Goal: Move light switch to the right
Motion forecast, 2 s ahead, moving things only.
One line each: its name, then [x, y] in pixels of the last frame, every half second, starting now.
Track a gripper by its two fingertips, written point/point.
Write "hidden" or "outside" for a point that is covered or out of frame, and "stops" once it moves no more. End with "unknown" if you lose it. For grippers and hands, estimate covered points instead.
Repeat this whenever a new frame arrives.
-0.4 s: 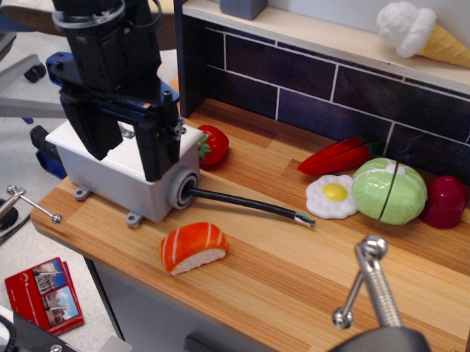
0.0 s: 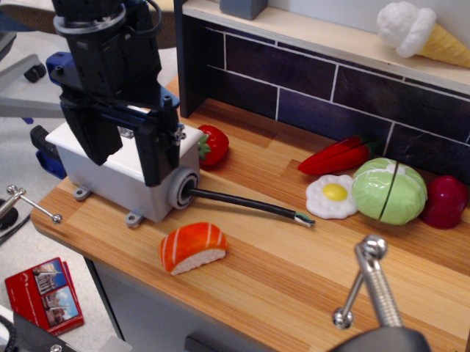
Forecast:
black robot gripper: [105, 160]/[156, 181] [73, 112]/[122, 125] [67, 112]/[115, 122] [84, 121]/[135, 130] [102, 131]/[154, 139]

